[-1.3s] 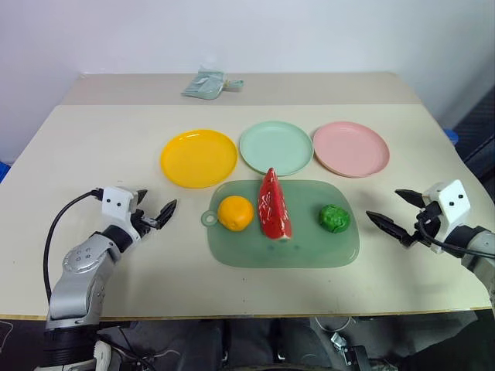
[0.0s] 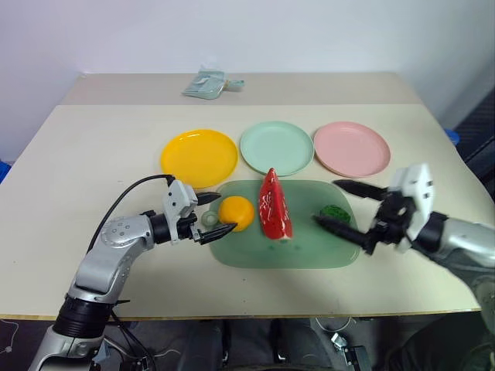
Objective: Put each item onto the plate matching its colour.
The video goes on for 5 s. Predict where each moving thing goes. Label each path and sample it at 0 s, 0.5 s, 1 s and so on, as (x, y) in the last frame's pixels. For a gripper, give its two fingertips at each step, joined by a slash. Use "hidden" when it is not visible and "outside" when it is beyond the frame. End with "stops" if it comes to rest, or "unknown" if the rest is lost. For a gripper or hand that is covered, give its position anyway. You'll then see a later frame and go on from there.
orange fruit: (236, 213) (237, 209) (205, 153) (199, 149) (200, 157) stops
red watermelon slice: (274, 207) (274, 207) (274, 207) (274, 207) (273, 207) (279, 192) (323, 155) (341, 141) (332, 139) stops
round green vegetable: (334, 219) (334, 219) (334, 219) hidden hidden hidden (334, 219) (334, 219) (334, 219) (327, 197) (297, 162)
left gripper: (221, 195)/(237, 224) (230, 193)/(245, 221) (194, 144)/(217, 156) (179, 139)/(207, 150) (183, 155)/(211, 172) (198, 174)/(223, 197) (213, 187)/(234, 213) (225, 198)/(244, 227) (231, 199)/(250, 229) (227, 193)/(248, 223) (200, 190)/(225, 213)
right gripper: (332, 182)/(312, 216) (291, 200)/(272, 234) (286, 190)/(263, 224) (292, 179)/(266, 205) (288, 179)/(266, 200) (287, 177)/(274, 194) (332, 144)/(324, 160) (368, 133)/(354, 152) (359, 169)/(339, 193) (338, 182)/(320, 204) (308, 155)/(293, 170)

